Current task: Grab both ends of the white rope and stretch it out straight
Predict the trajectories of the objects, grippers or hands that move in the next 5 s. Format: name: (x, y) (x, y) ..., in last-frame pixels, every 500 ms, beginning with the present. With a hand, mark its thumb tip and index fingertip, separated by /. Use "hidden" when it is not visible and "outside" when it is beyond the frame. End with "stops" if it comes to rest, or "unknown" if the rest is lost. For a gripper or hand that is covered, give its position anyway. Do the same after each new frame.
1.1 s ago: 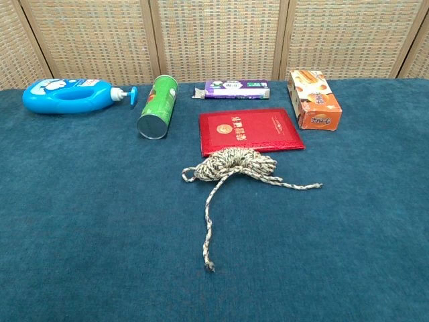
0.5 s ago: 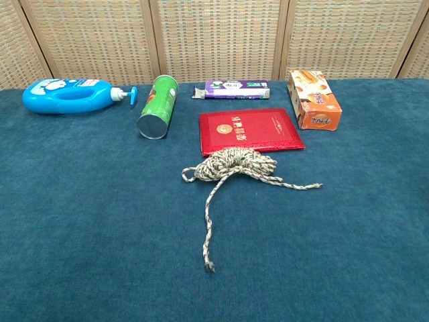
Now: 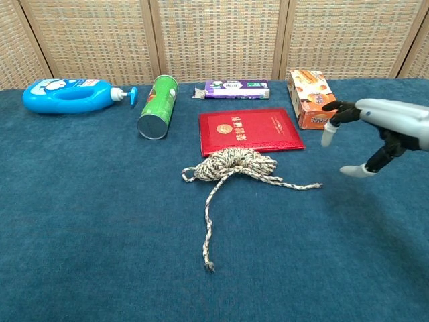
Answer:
left robot hand: outside outside outside outside outside (25, 188)/(76, 139) (111, 213)/(155, 180) (167, 230)/(198, 211) (200, 251)/(223, 238) (201, 258)/(219, 247) (203, 257)/(218, 248)
right robot hand: (342, 170)/(325, 144) (319, 187)/(307, 170) (316, 193)/(307, 182) (315, 192)/(312, 185) (313, 191)/(311, 185) (312, 188)/(309, 182) (311, 187)/(308, 181) (308, 190)/(305, 184) (308, 192)/(306, 186) stops

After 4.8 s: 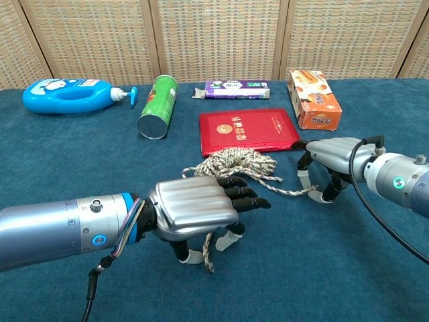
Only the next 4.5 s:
white braided rope bundle: (235, 172) (235, 172) (235, 172) (235, 171) (236, 169) (222, 168) (229, 175) stops
left robot hand: (202, 258)/(219, 248) (204, 256)/(217, 249) (208, 252)/(214, 247) (203, 244)/(202, 237) (165, 212)/(162, 205) (95, 158)/(90, 152) (56, 143)/(50, 136) (55, 146)/(68, 131) outside outside
right robot hand: (310, 193)/(307, 187) (311, 194)/(309, 188) (313, 194)/(310, 188) (314, 193)/(311, 187) (323, 182)/(321, 176) (345, 162)/(343, 156) (383, 153)/(381, 148) (377, 158)/(367, 144) (406, 143)/(386, 76) outside

